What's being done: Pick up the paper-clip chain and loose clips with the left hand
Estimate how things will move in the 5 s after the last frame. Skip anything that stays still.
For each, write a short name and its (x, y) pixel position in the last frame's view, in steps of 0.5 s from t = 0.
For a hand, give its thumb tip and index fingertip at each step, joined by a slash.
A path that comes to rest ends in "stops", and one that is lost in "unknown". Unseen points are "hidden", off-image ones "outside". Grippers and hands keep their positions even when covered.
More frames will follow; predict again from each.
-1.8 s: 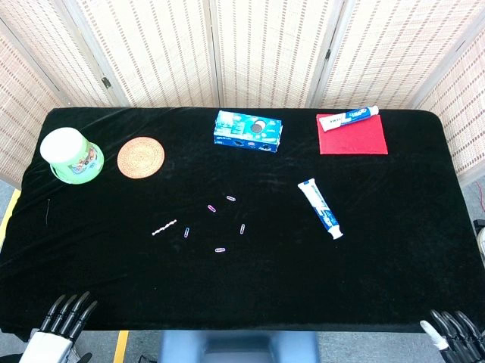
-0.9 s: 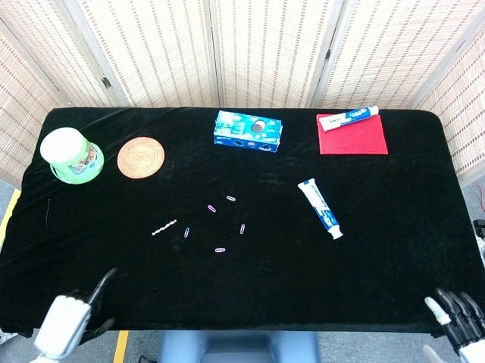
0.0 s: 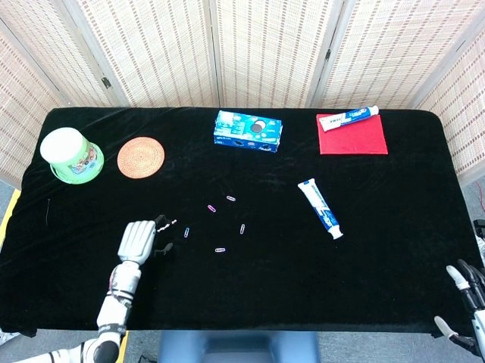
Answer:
beaded silver chain: (164, 228) (164, 228) (164, 228) (163, 227) (160, 225) (161, 224) (179, 229) (197, 232) (196, 228) (199, 232) (214, 243)
left robot hand: (171, 245)/(167, 220) (183, 231)/(181, 217) (174, 229)/(173, 220) (170, 229)/(169, 221) (166, 227)/(163, 219) (167, 226)/(164, 218) (186, 232)/(184, 223) (204, 234)/(202, 226) (202, 230)/(201, 223) (205, 234)/(203, 226) (221, 245)/(219, 237)
right robot hand: (436, 318)/(448, 267) (442, 311)/(457, 260) (443, 312)/(458, 261) (442, 310)/(457, 259) (441, 309)/(457, 259) (440, 310)/(454, 259) (440, 313)/(454, 261) (445, 315)/(461, 264) (447, 315)/(465, 264) (444, 315)/(460, 263) (441, 316)/(454, 264)

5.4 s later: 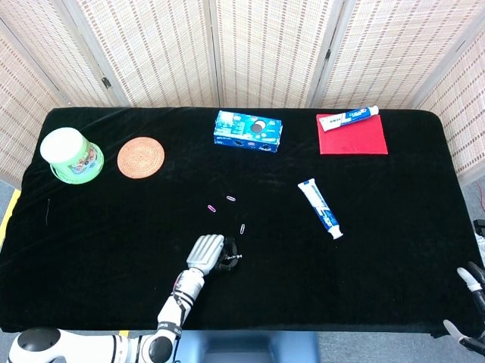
beaded silver chain: (229, 258) (228, 249) (225, 235) (226, 220) (219, 206) (217, 207) (202, 210) (158, 227) (159, 228) (165, 226) (165, 226)
pink paper clip: (211, 208) (211, 208) (211, 208) hidden hidden hidden hidden hidden hidden hidden (152, 227)
left robot hand: (236, 260)/(235, 253) (235, 251)/(234, 244) (232, 239)/(232, 230) (233, 224)/(232, 215) (227, 209)/(226, 202) (226, 210)/(224, 203) (211, 214)/(209, 206) (166, 231)/(165, 223) (167, 233)/(166, 225) (168, 238)/(164, 188) (110, 287)/(103, 233)
right robot hand: (445, 321)/(458, 269) (448, 320)/(463, 268) (447, 314)/(463, 263) (453, 310)/(473, 260) (461, 308)/(483, 259) (459, 309)/(483, 259) (454, 309)/(474, 258) (422, 304)/(427, 253) stops

